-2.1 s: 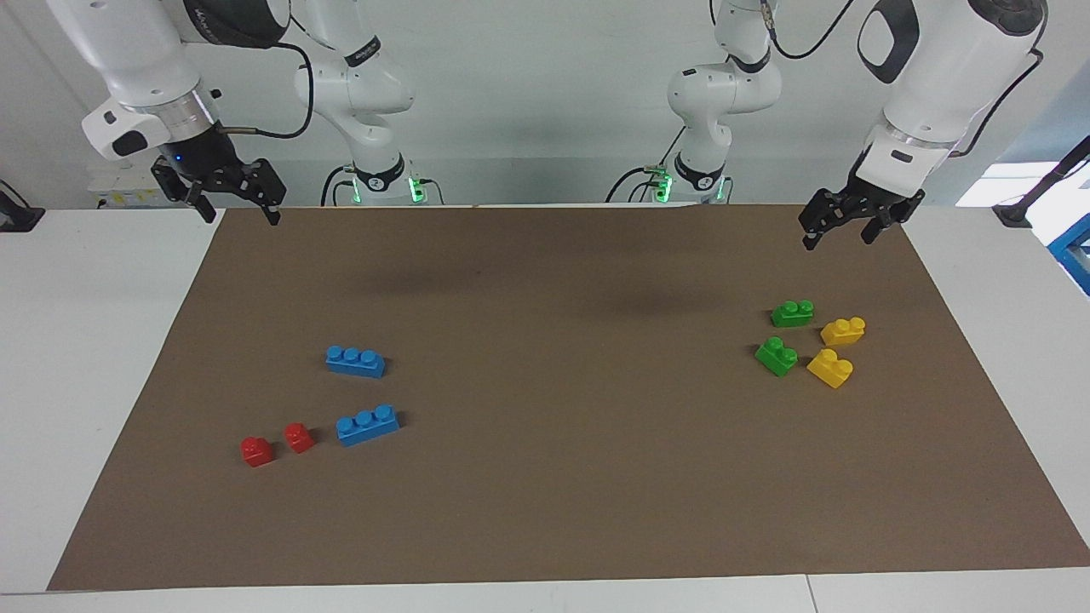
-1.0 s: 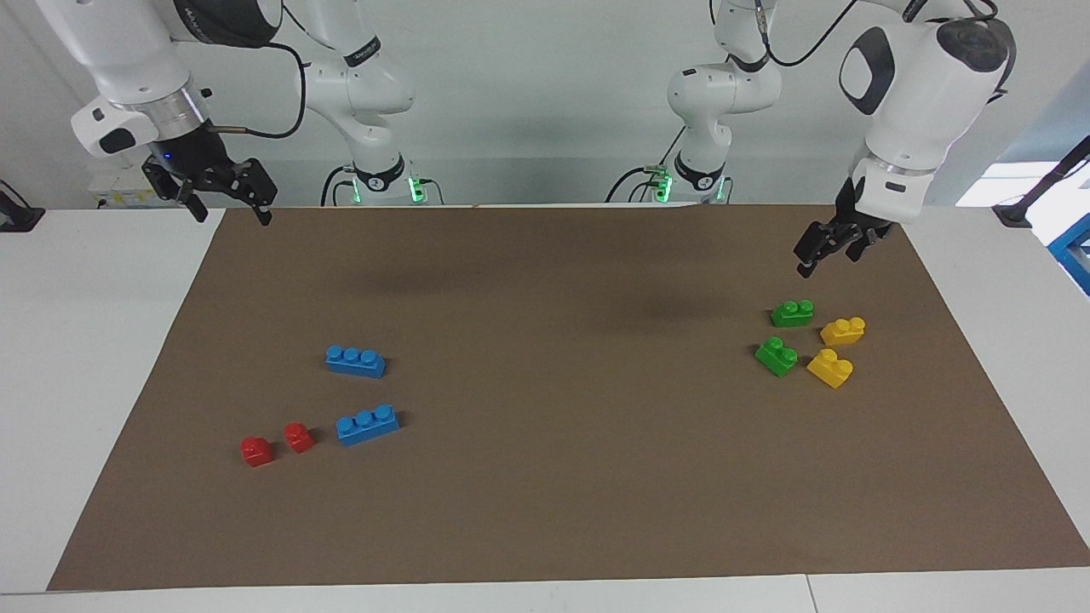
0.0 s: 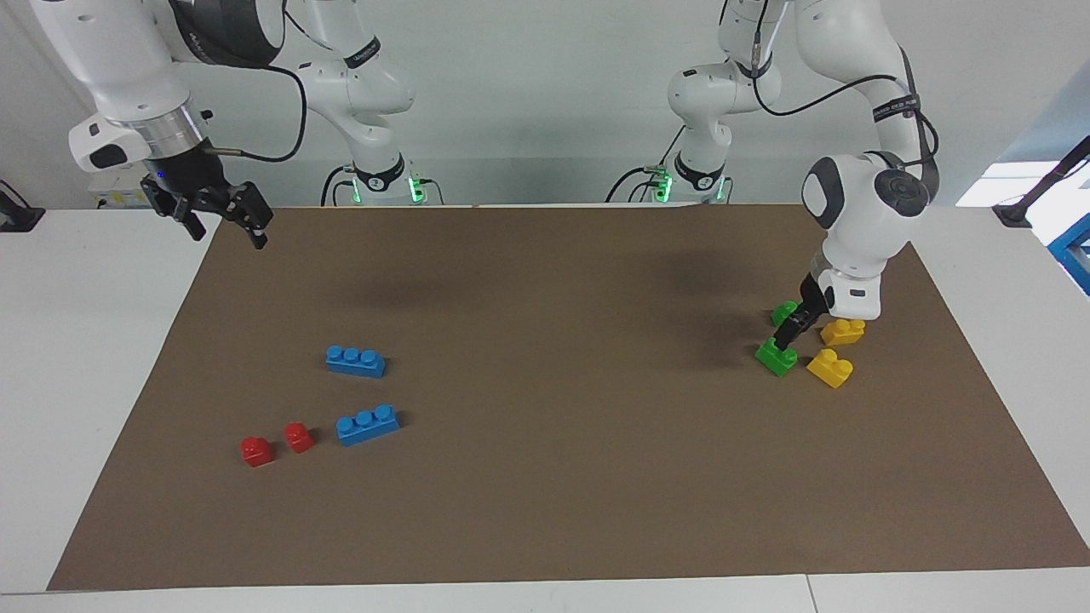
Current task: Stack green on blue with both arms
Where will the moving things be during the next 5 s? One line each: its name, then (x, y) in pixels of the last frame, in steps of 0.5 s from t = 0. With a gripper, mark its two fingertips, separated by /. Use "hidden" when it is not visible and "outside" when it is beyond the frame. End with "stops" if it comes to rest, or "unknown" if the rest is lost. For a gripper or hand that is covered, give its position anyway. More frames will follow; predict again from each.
green brick: (777, 356) (775, 356) (775, 354) (775, 354) (773, 358) (781, 350) (753, 312) (705, 296) (695, 284) (693, 283) (687, 277)
robot's left gripper: (782, 347)/(810, 322) (783, 371)/(805, 344) (777, 382)/(799, 354) (779, 379)/(791, 364) (782, 378)/(790, 368) (791, 369)/(799, 358) (764, 333)/(769, 319) (723, 313)/(722, 298) (713, 303)/(712, 288) (712, 302)/(711, 286) (707, 295)/(704, 279)
robot's right gripper: (203, 236)/(260, 243) (228, 268)/(273, 288) (287, 310)/(308, 343) (321, 347)/(334, 386) (332, 387)/(346, 427) (339, 395)/(350, 436) (335, 402)/(344, 444) (343, 411)/(350, 452) (345, 414)/(352, 454) (347, 417)/(356, 453) (354, 426)/(361, 439)

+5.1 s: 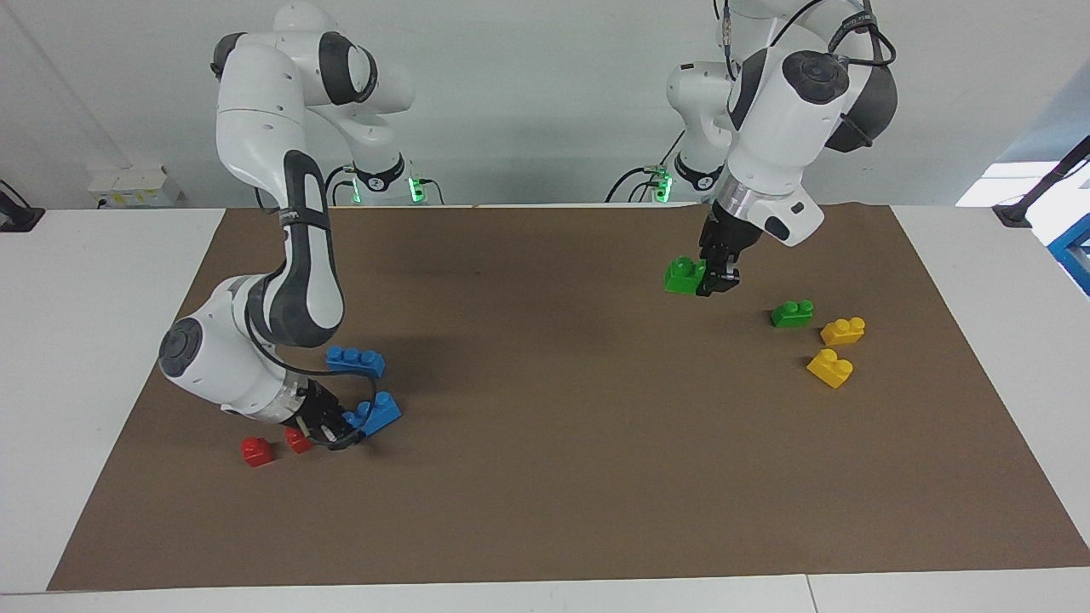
green brick: (686, 276) (667, 282) (644, 310) (645, 319) (621, 328) (601, 335) (594, 342) (580, 344) (563, 344) stops
long blue brick: (371, 417) (395, 401) (483, 367) (525, 373) (547, 371) (559, 370) stops
robot's left gripper: (705, 294)/(702, 278) (682, 299)/(681, 283) (661, 325)/(659, 308) (664, 331)/(660, 314) (641, 341)/(636, 325) (618, 348)/(614, 332) (614, 355)/(610, 339) (599, 362)/(598, 347) (580, 360)/(581, 347) stops
robot's right gripper: (354, 425)/(361, 438) (379, 406)/(385, 420) (469, 369)/(472, 386) (517, 373)/(517, 389) (535, 370)/(535, 385) (542, 370)/(542, 385) stops

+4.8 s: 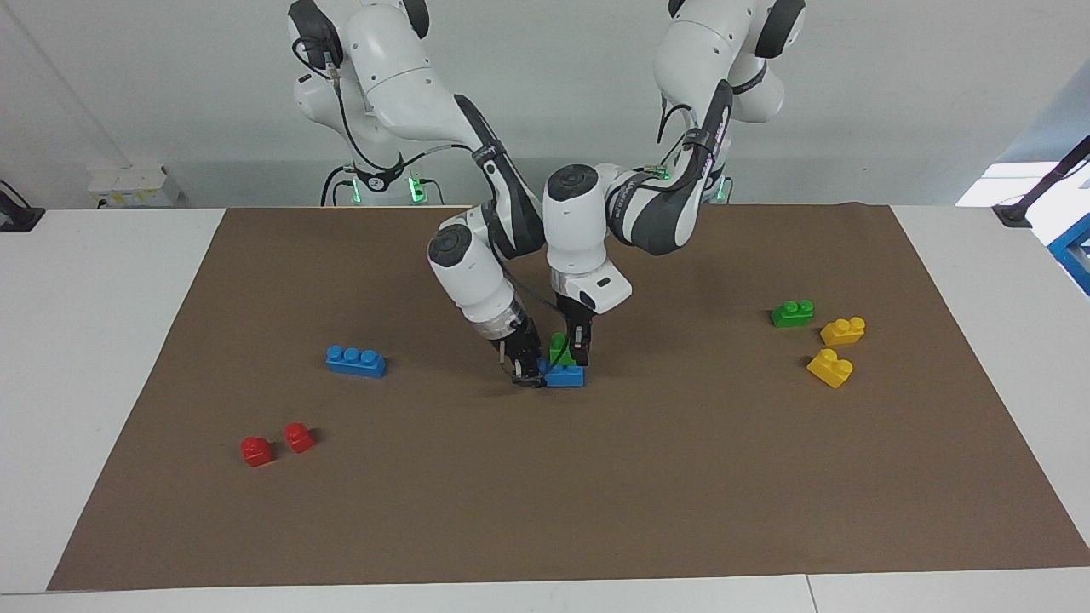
robot's left gripper: (582, 365)/(583, 352) (579, 369)/(580, 356) (579, 374)/(580, 361) (580, 377)/(582, 358) (597, 382)/(598, 346) (659, 390)/(658, 353) (714, 402)/(722, 363) (779, 362)/(805, 332) (808, 302)/(852, 284) (809, 241)/(861, 230) (811, 232)/(864, 223)
robot's right gripper: (544, 372)/(543, 386) (544, 372)/(543, 386) (544, 372)/(543, 386) (543, 372)/(543, 386) (542, 370)/(542, 386) (539, 357)/(538, 391) (529, 357)/(527, 394) (499, 349)/(496, 391) (462, 339)/(473, 378) (376, 326)/(407, 349) (305, 278)/(353, 287)

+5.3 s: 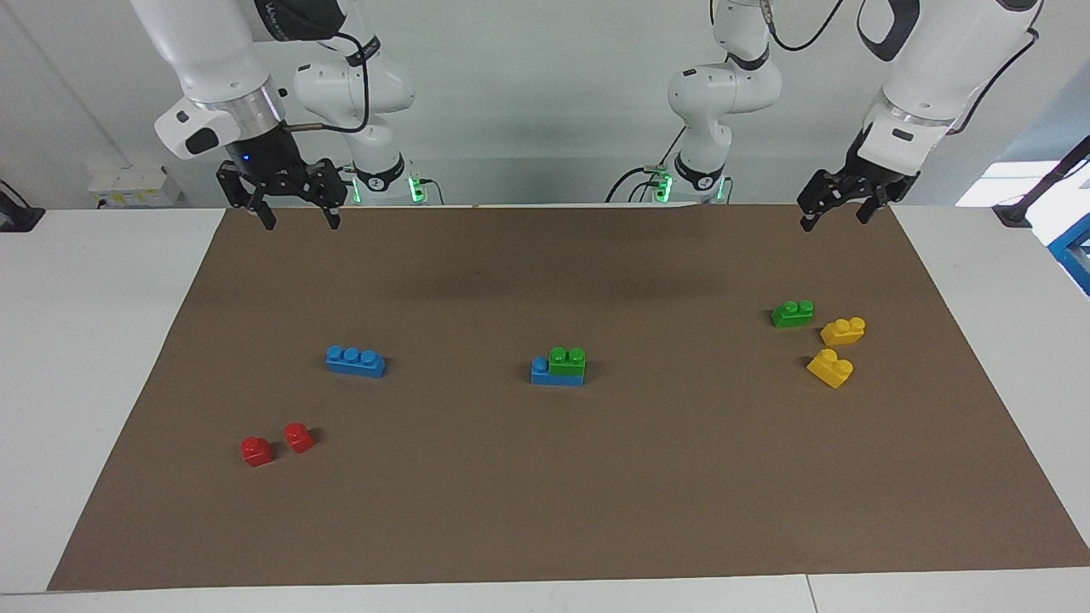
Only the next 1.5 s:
robot's right gripper: (273, 224)/(333, 224) (238, 200)/(302, 200) (220, 213)/(282, 215) (223, 212)/(285, 213)

